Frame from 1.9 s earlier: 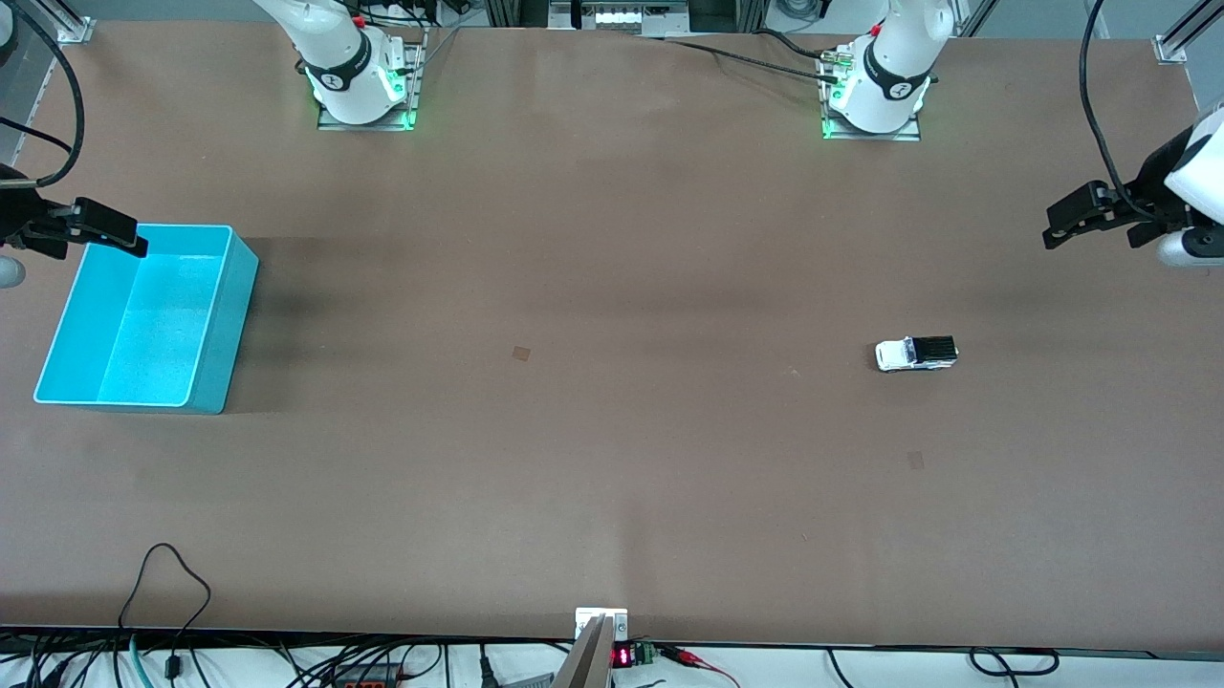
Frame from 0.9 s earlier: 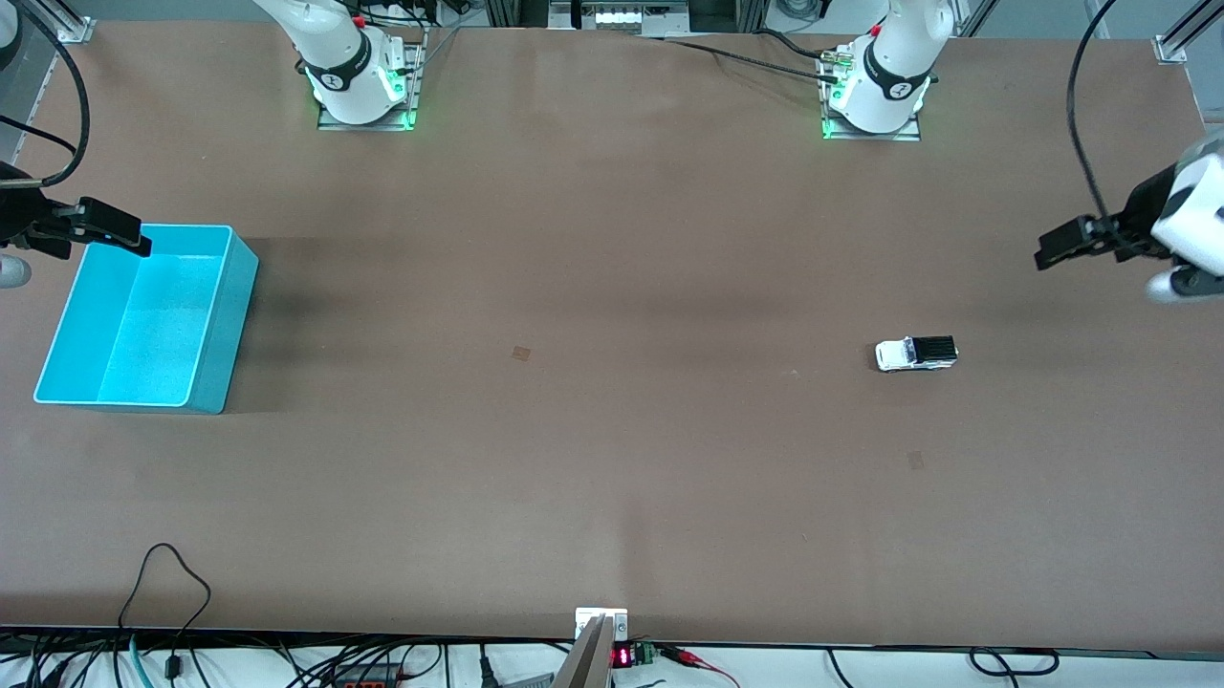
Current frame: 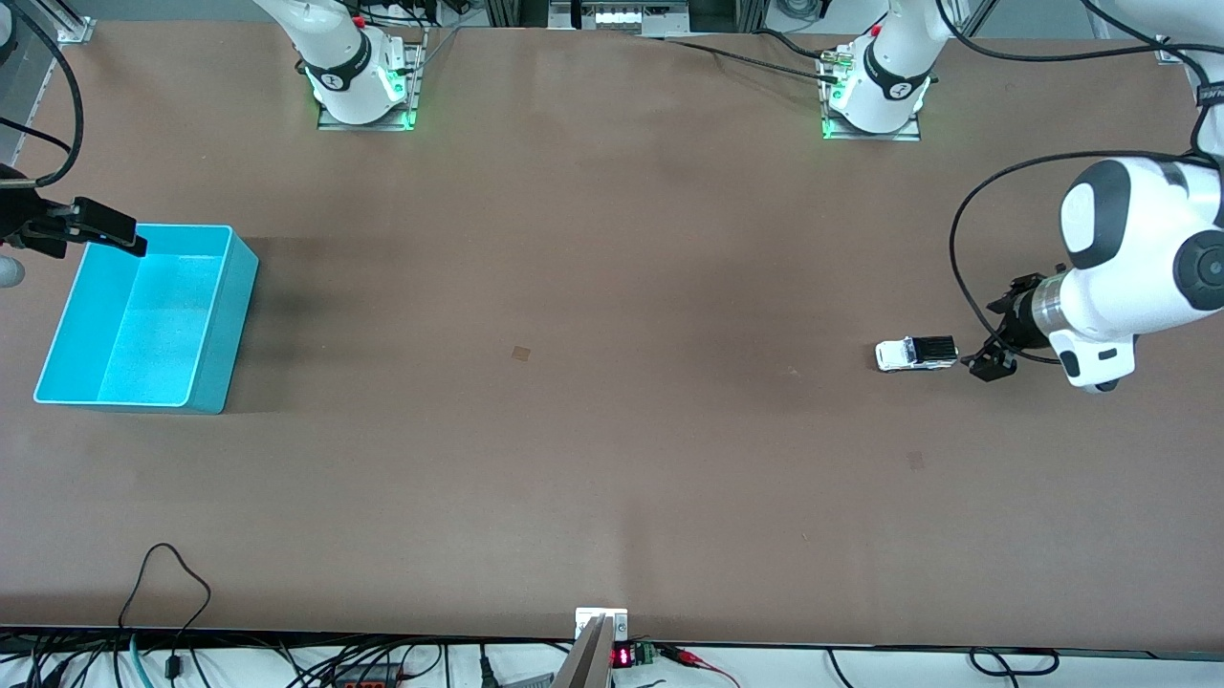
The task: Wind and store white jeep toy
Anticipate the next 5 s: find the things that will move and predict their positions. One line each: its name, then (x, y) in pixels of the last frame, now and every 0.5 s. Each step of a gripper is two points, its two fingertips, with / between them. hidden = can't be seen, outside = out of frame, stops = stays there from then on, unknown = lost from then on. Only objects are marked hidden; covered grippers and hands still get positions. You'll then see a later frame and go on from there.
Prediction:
robot's left gripper: (967, 360)/(991, 311) (949, 361)/(964, 309) (940, 366)/(944, 315) (928, 358)/(930, 309) (934, 368)/(931, 319) (934, 372)/(930, 324) (934, 373)/(930, 324) (929, 368)/(925, 320) (930, 368)/(924, 322) (929, 369)/(924, 325) (931, 366)/(926, 332)

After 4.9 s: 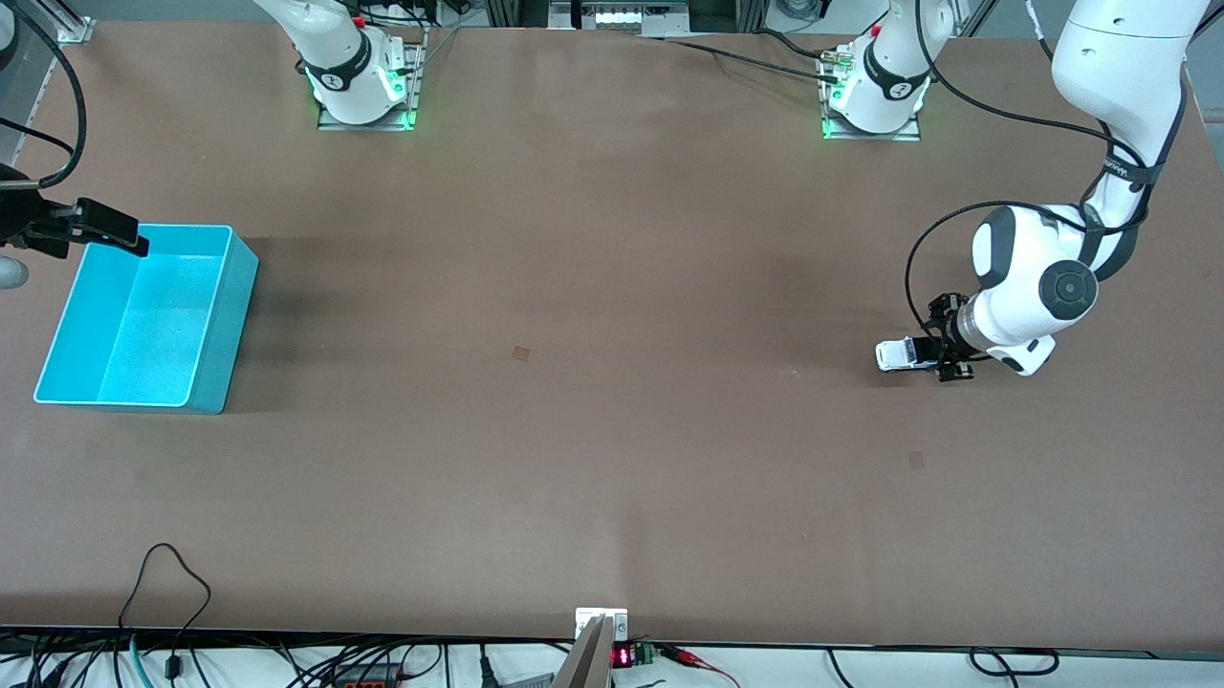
white toy jeep with black roof: (916, 354) (914, 352) (911, 352) (908, 352) (906, 348) (906, 338) stops
robot's left gripper: (931, 368)/(926, 329) (930, 366)/(925, 332) (926, 364)/(922, 337) (924, 364)/(920, 337) (919, 361)/(917, 334) (919, 347)/(918, 321) stops

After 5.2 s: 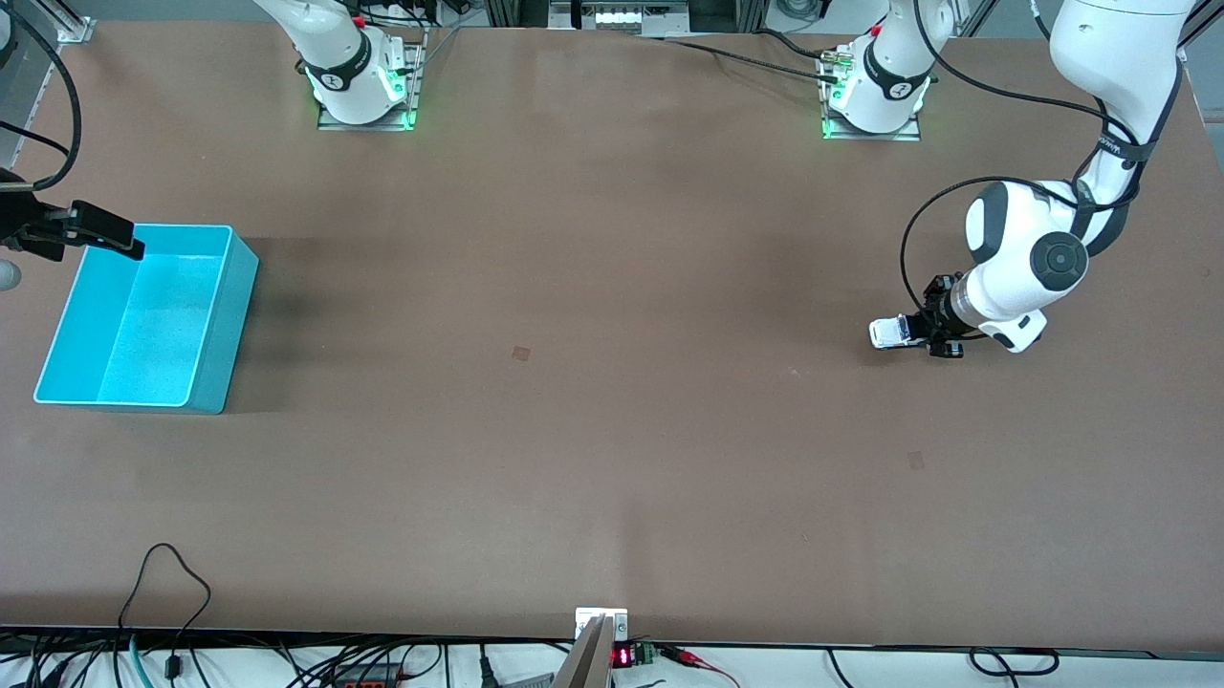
white toy jeep with black roof: (908, 331) (914, 331) (931, 331) (954, 329) (971, 327) (985, 325) (982, 327) (945, 332) (873, 340) (789, 350) (706, 360)
robot's left gripper: (923, 343)/(920, 317) (929, 343)/(925, 317) (948, 342)/(944, 316) (970, 341)/(965, 315) (986, 339)/(981, 313) (1001, 338)/(996, 312) (1007, 338)/(1002, 311) (1034, 351)/(1033, 302) stops

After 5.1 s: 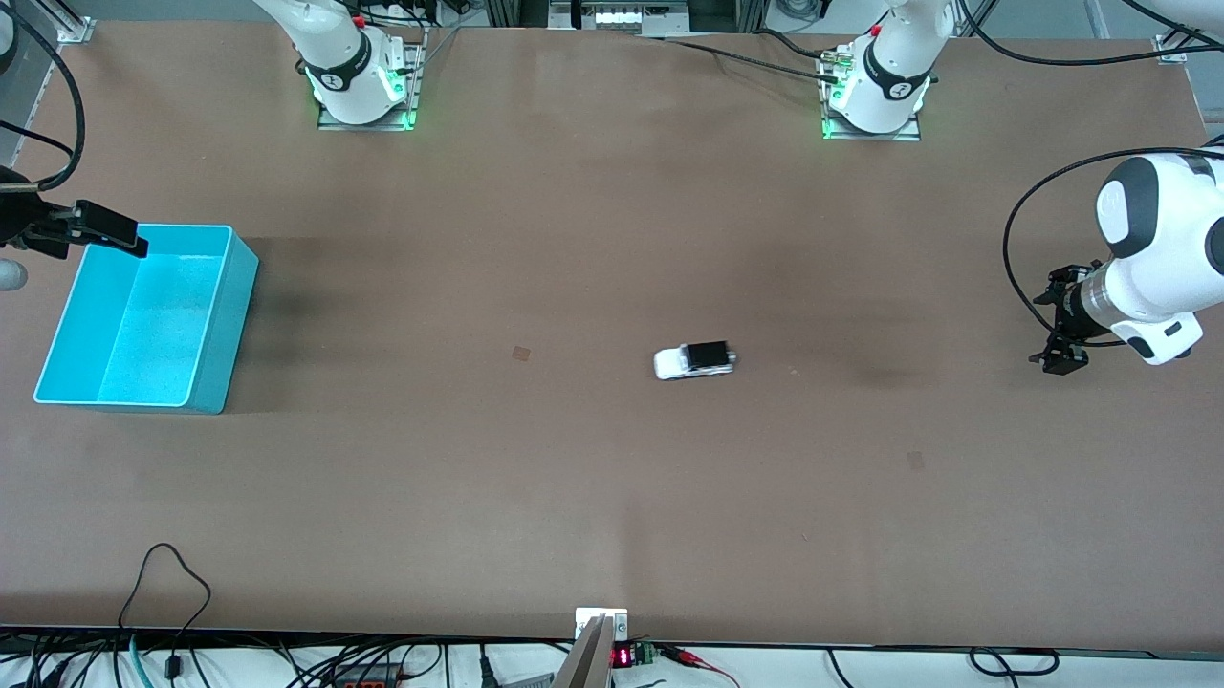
white toy jeep with black roof: (694, 361) (619, 369) (543, 376) (511, 380) stops
robot's left gripper: (1036, 358)/(1039, 305) (1032, 358)/(1038, 305) (1030, 358)/(1036, 306) (1036, 353)/(1048, 300) (1050, 334)/(1084, 283) (1054, 307)/(1114, 277) (1078, 272)/(1153, 260) (1041, 262)/(1122, 263) (1048, 266)/(1129, 266) (1060, 265)/(1143, 262) (1059, 263)/(1142, 261)
robot's right gripper: (69, 251)/(141, 250) (69, 251)/(141, 250) (70, 251)/(142, 250) (70, 251)/(143, 250) (70, 251)/(143, 250) (68, 254)/(141, 253) (113, 268)/(184, 259) (187, 326)/(251, 292) (290, 379)/(337, 329) (343, 404)/(377, 351) (416, 414)/(436, 362)

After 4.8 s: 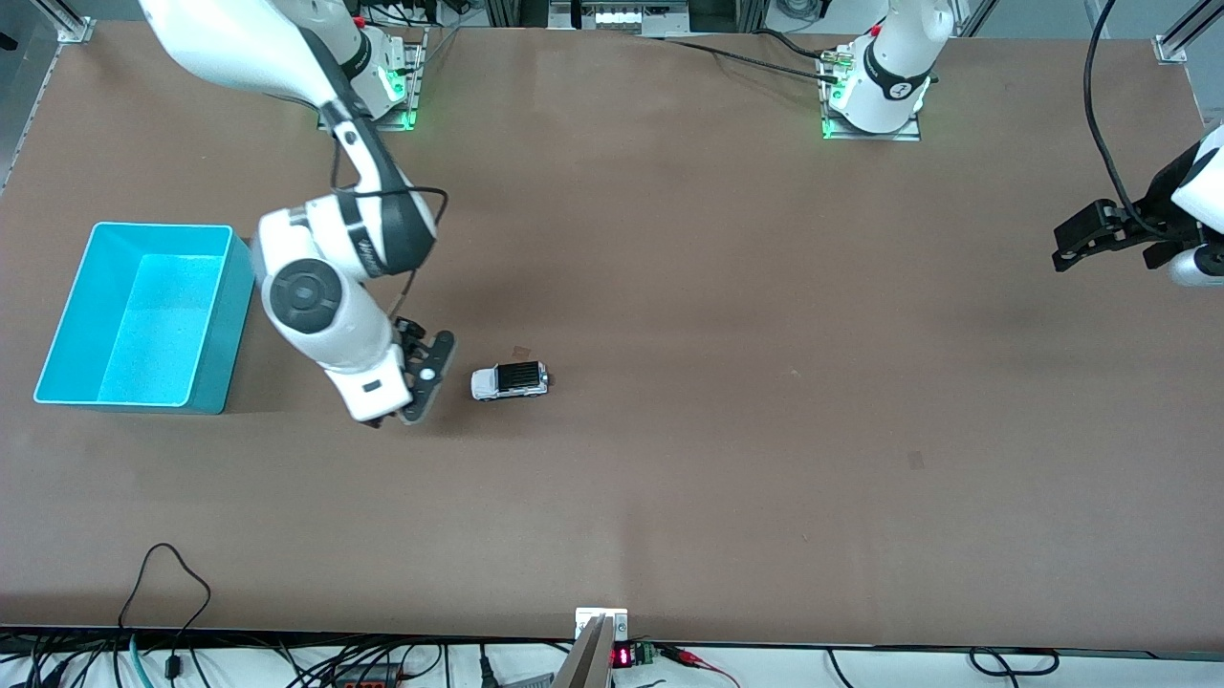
white toy jeep with black roof: (511, 380) (511, 380) (511, 380) (511, 380) (511, 380) (512, 378) (514, 373) (506, 374) (463, 384) (354, 379) (222, 342)
robot's right gripper: (390, 411)/(415, 359) (432, 415)/(446, 363) (461, 409)/(468, 359) (481, 404)/(486, 355) (504, 391)/(506, 343) (516, 391)/(517, 345) (521, 386)/(521, 352) (521, 384)/(521, 357) (480, 402)/(484, 374) (338, 402)/(358, 371) (203, 360)/(237, 337)

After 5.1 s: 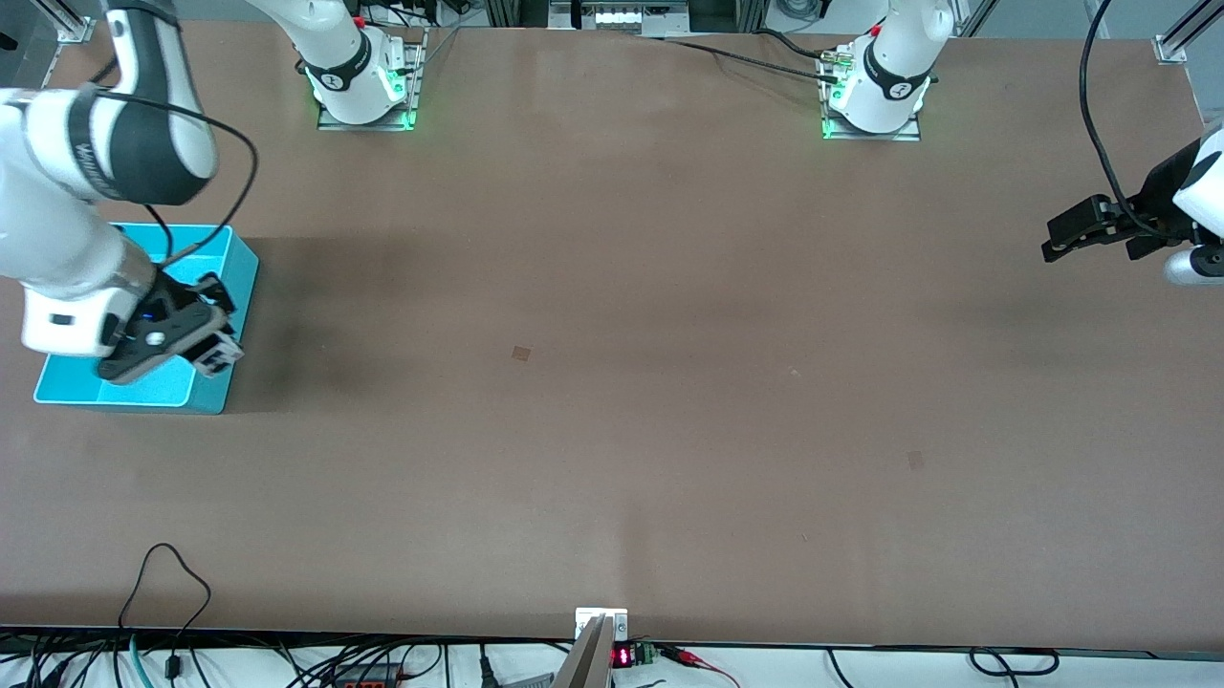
white toy jeep with black roof: (203, 336) (150, 296) (116, 272) (114, 282) (124, 298) (137, 304) (151, 307) (168, 310) stops
robot's right gripper: (189, 353)/(225, 331) (120, 304)/(160, 295) (97, 279)/(134, 279) (102, 295)/(137, 297) (115, 306)/(148, 309) (124, 315)/(157, 318) (144, 314)/(174, 317) (157, 316)/(186, 320) (157, 316)/(186, 320) (150, 316)/(193, 321) (142, 318)/(193, 323)

